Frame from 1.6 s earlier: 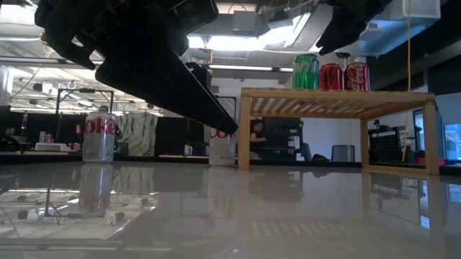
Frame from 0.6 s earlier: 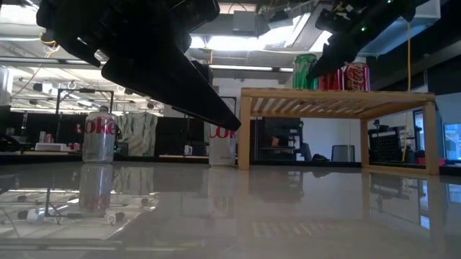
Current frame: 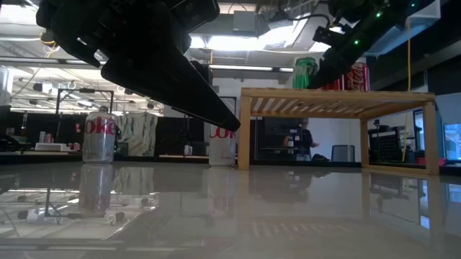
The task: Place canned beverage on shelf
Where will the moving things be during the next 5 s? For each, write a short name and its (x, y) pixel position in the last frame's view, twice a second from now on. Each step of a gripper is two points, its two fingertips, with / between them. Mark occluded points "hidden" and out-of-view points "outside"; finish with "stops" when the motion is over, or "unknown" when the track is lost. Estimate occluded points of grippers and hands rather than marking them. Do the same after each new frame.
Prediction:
robot's left gripper: (238, 128)/(227, 118) (238, 128)/(227, 118) (239, 125)/(232, 112) (240, 89)/(242, 43) (359, 53)/outside (268, 2)/outside (169, 60)/(182, 46) (153, 58)/(160, 58) (201, 89)/(208, 86) (210, 94)/(217, 94) (222, 115)/(227, 113)
robot's right gripper: (307, 91)/(311, 88) (306, 88)/(312, 86) (326, 40)/(318, 56) outside/(425, 6) outside outside outside/(421, 9) (387, 33)/(366, 40) (350, 63)/(344, 60) (324, 77)/(328, 68) (319, 83)/(325, 75)

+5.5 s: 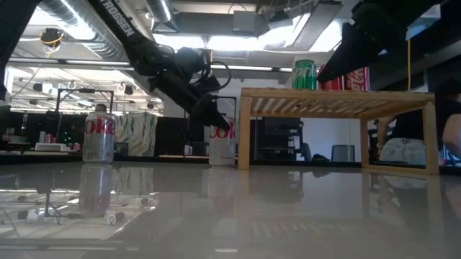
silver Diet Coke can: (222, 141) (216, 110) (209, 79) (236, 65) (260, 67) (267, 74) (269, 76) stops
robot's left gripper: (225, 130)/(229, 130) (217, 126)/(221, 126) (207, 67)/(213, 64) (237, 41)/(242, 34) (260, 57)/(266, 51) (270, 67)/(276, 62) (269, 68)/(277, 64) (270, 57)/(279, 53) (253, 11)/(260, 1) (206, 23)/outside outside
robot's right gripper: (317, 81)/(324, 72) (318, 82)/(324, 74) (318, 82)/(324, 74) (318, 82)/(324, 74) (319, 83)/(325, 76) (319, 83)/(324, 76) (319, 83)/(325, 77) (321, 84)/(325, 78) (325, 88)/(328, 82) (329, 81)/(327, 72) (345, 30)/(334, 40)

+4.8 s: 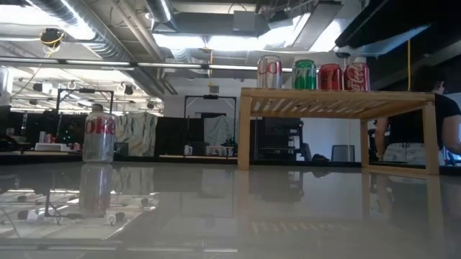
red Star Wars Coca-Cola can: hidden hidden hidden hidden hidden hidden hidden (29, 110) (155, 85) (260, 108) (261, 119)
robot's left gripper: outside outside outside outside outside/(12, 50) outside outside (20, 86)/(27, 73) (164, 74)/(175, 52) (243, 100)/(264, 80) (254, 101)/(278, 78)
robot's right gripper: (345, 47)/(335, 47) outside/(334, 24) outside outside/(368, 19) outside/(374, 21) outside/(378, 20) outside/(378, 20) outside/(374, 34) outside outside outside

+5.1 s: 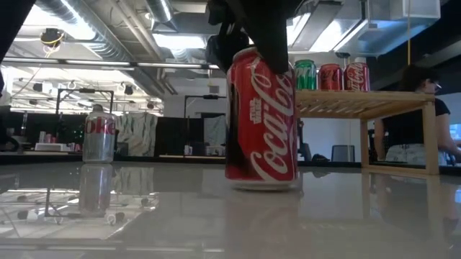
red Star Wars Coca-Cola can: (261, 119) (260, 119) (260, 119) (260, 119) (260, 119) (261, 119) (259, 119) (259, 119) (273, 100) (310, 52) (347, 15)
robot's left gripper: (255, 99)/(279, 74) (250, 77)/(270, 42) (197, 52)/(195, 31) (197, 141)/(203, 154) (219, 145)/(226, 152) (235, 148)/(245, 157) (239, 148)/(249, 156) (238, 149)/(248, 157) (238, 150)/(247, 158) (236, 151)/(245, 160) (236, 151)/(244, 161)
robot's right gripper: outside outside outside outside/(336, 4) outside/(261, 33) (246, 54)/(248, 78) (244, 43)/(245, 72) (261, 21)/(256, 57) (255, 85)/(253, 98) (275, 34)/(267, 56) outside

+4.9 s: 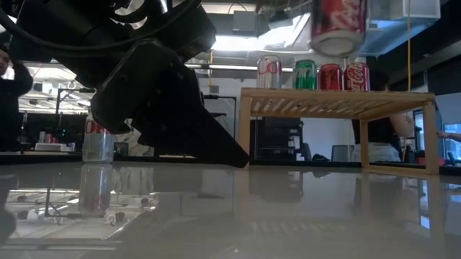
red Star Wars Coca-Cola can: (340, 13) (375, 24) (384, 50) (385, 60) (381, 66) (378, 70) stops
robot's left gripper: (236, 151)/(244, 161) (236, 151)/(244, 161) (236, 151)/(245, 161) (237, 150)/(244, 161) (237, 150)/(245, 161) (238, 149)/(246, 159) (238, 149)/(246, 159) (238, 149)/(246, 159) (245, 139)/(257, 145) (217, 77)/(219, 63) (148, 53)/(130, 25)
robot's right gripper: outside outside/(373, 12) (375, 34)/(382, 37) (375, 45)/(385, 47) (368, 51)/(379, 54) (366, 60)/(377, 62) (365, 60)/(379, 61) (362, 47)/(376, 51) (365, 11)/(373, 29) outside/(354, 23) outside

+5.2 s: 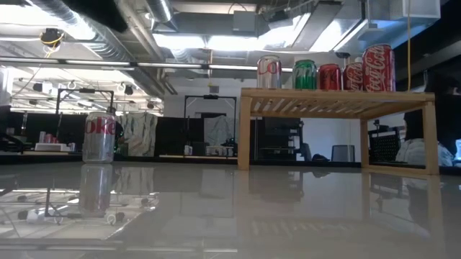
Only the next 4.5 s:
robot's left gripper: (127, 30)/outside outside outside outside outside outside outside outside outside (51, 16)/outside
robot's right gripper: outside outside outside outside outside outside outside outside outside outside/(402, 86)

